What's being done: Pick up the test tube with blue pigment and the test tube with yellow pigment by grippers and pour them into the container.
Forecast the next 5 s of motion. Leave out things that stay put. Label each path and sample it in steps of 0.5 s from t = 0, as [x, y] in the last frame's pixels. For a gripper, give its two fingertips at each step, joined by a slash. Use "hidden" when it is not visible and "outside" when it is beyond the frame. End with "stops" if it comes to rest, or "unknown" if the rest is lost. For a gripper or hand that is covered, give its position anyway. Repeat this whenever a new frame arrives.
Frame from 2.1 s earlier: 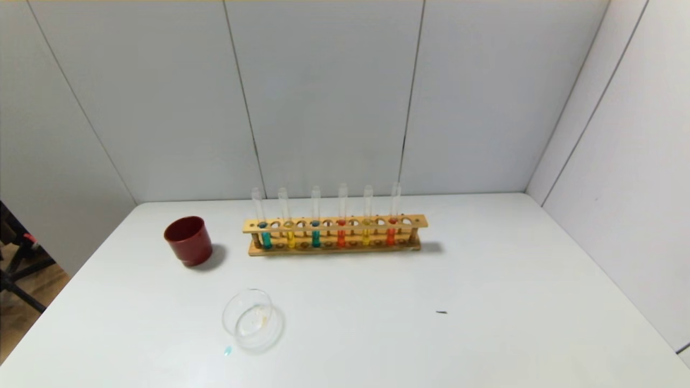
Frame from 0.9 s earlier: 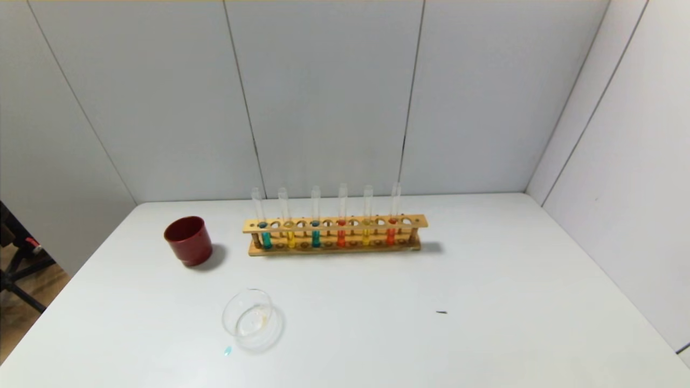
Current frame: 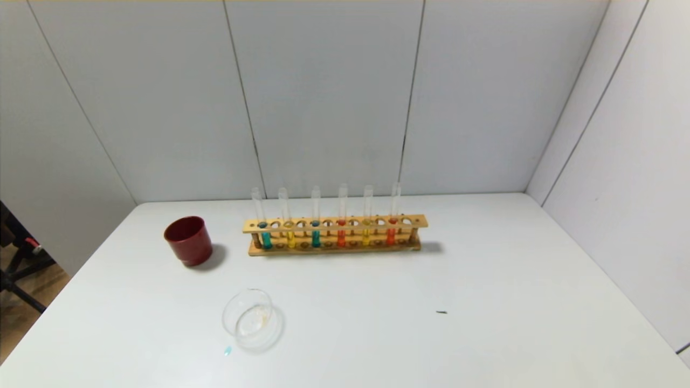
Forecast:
robot's left gripper: outside outside/[31, 378] [21, 269]/[93, 289] [99, 238]/[159, 256] [170, 220]/[217, 234] [207, 200]/[250, 211] [222, 207]/[263, 217] [228, 204]/[269, 213] [232, 201]/[272, 210] stops

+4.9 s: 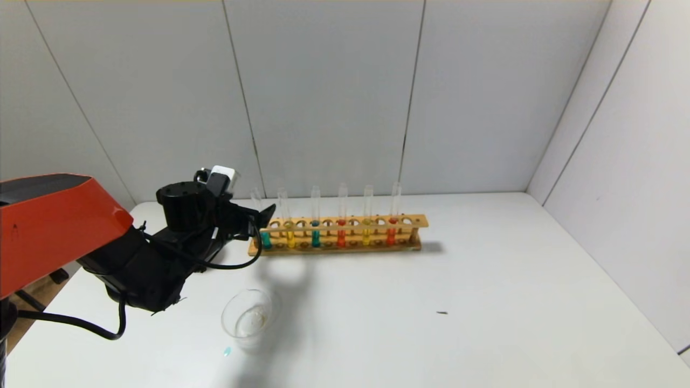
test tube with blue pigment: [262, 219] [260, 218] [258, 218] [257, 216] [254, 207] [248, 193] [236, 186] [223, 199] [211, 213] [201, 244] [190, 274]
robot's left gripper: [235, 199]/[274, 208] [247, 201]/[262, 204] [251, 201]/[258, 203] [252, 200]/[258, 202] [249, 191]/[255, 192] [244, 177]/[251, 178] [240, 158]/[247, 160] [230, 156]/[237, 157] [210, 189]/[218, 190] [205, 220]/[212, 223] [205, 252]/[211, 257]

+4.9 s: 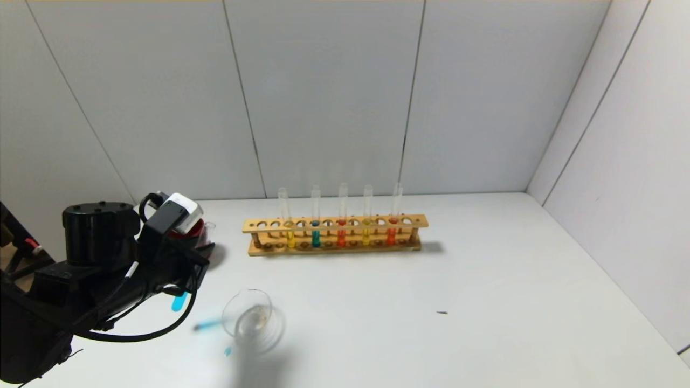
test tube with blue pigment: [193, 267] [183, 292] [167, 309] [160, 317] [166, 322] [172, 329] [173, 335] [174, 332] [180, 326] [182, 322] [183, 320]
robot's left gripper: [205, 244]/[211, 248] [202, 268]/[208, 274] [194, 286]/[199, 294] [195, 299]/[198, 308] [202, 300]/[205, 309] [203, 310]/[206, 319] [200, 318]/[203, 327] [203, 312]/[205, 321] [206, 310]/[208, 319] stops

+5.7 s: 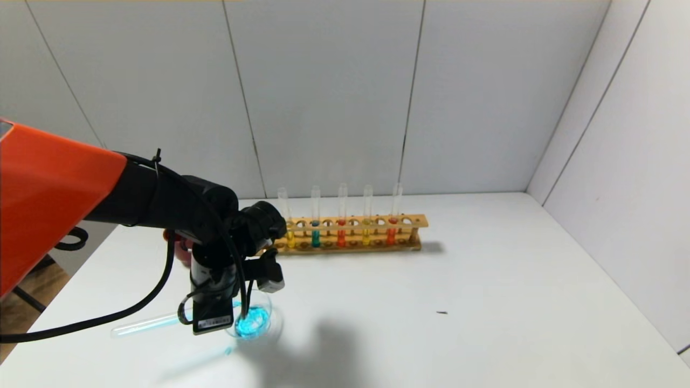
test tube with blue pigment: [183, 317] [184, 312] [184, 307] [189, 299] [193, 295] [194, 295] [192, 295] [185, 294] [181, 289] [172, 251] [159, 194]
robot's left gripper: [211, 307]/[211, 316] [207, 305]/[207, 314] [210, 302]/[210, 311] [209, 299]/[208, 308] [212, 299]/[211, 308] [211, 302]/[209, 311] [210, 300]/[209, 309] [210, 301]/[208, 311] [210, 279]/[212, 287] [196, 250]/[202, 255] [161, 164]/[170, 165]

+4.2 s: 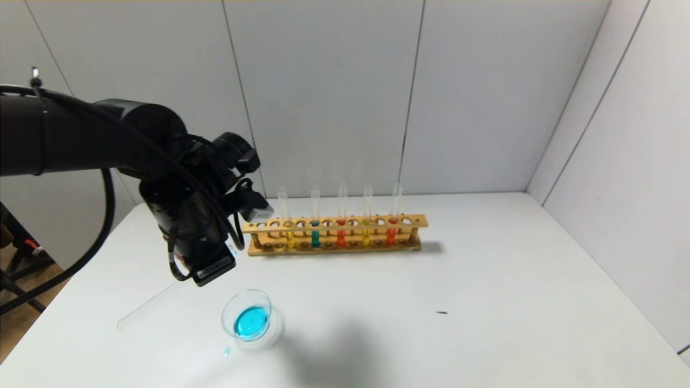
test tube with blue pigment: [180, 286] [167, 228] [154, 171] [160, 183] [166, 194] [171, 205] [175, 212] [180, 219] [182, 223] [182, 223] hidden
robot's left gripper: [211, 266]/[215, 273] [182, 211]/[189, 214] [152, 149]/[160, 150] [146, 155]/[154, 155] [156, 169]/[164, 167] [166, 184]/[173, 182] [168, 194]/[178, 192] [157, 201]/[193, 193] [158, 195]/[204, 187] [182, 195]/[232, 195] [230, 211]/[281, 220]

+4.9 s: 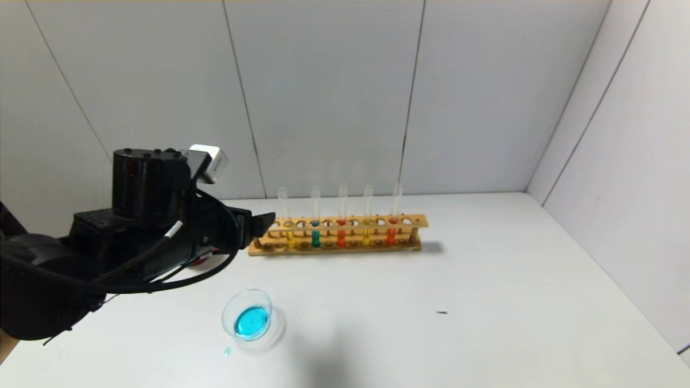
robot's left gripper: [218, 209]/[270, 217] [257, 212]/[305, 222] [260, 197]/[306, 202] [262, 196]/[305, 201] [259, 198]/[302, 202] [259, 198]/[302, 203] [265, 198]/[296, 201] [280, 198]/[287, 199] [280, 201]/[287, 202] [283, 201]/[289, 201] [290, 199]/[297, 200]

